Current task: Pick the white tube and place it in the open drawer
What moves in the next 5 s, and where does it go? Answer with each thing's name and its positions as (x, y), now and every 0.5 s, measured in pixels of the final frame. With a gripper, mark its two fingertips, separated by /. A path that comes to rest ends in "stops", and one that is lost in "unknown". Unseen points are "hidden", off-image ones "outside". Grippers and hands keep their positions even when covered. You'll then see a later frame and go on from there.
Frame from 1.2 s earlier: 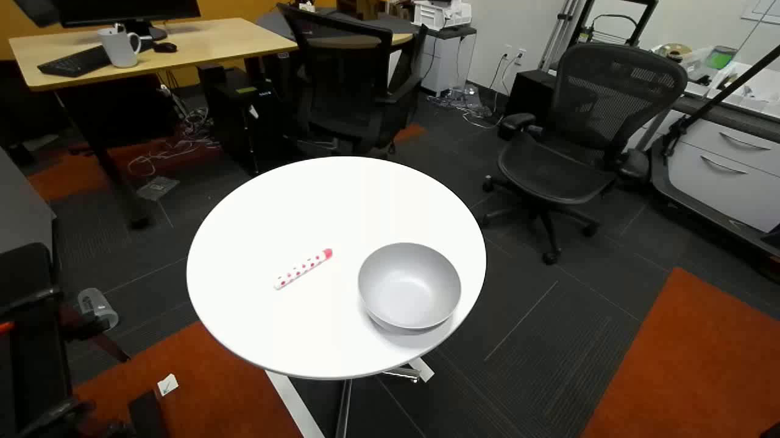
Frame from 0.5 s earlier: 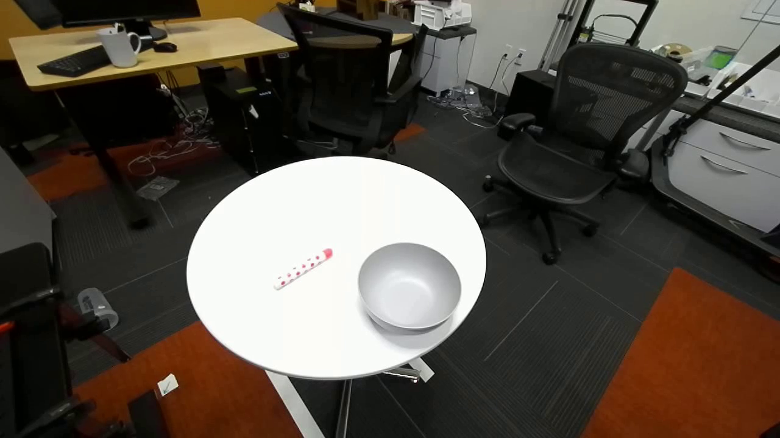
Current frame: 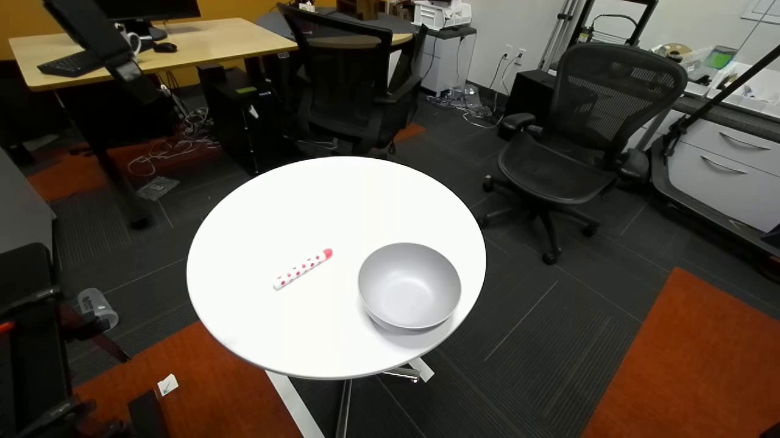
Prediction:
white tube with pink dots and cap: (303, 269) (303, 269) (303, 269) (303, 269) (303, 269) (304, 269) (304, 270) (305, 270) (309, 256) (323, 206) (363, 191)
gripper: (154, 95)/(135, 83) (220, 179)/(197, 155) (258, 232)/(231, 206) (290, 252)/(261, 228) (313, 260)/(284, 236) (323, 272)/(295, 248) (325, 281)/(299, 258) (320, 276)/(310, 266) (320, 262)/(314, 257) (333, 200)/(326, 196) (378, 193)/(370, 188)

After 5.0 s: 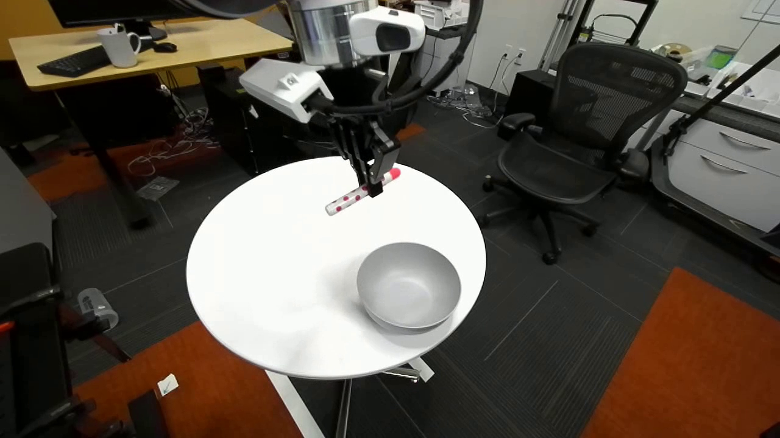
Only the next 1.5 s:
white tube with pink dots and cap: (363, 191) (391, 223) (402, 259) (407, 297)
gripper: (378, 193)/(370, 188) (405, 226)/(398, 221) (412, 254)/(406, 248) (421, 267)/(404, 250)

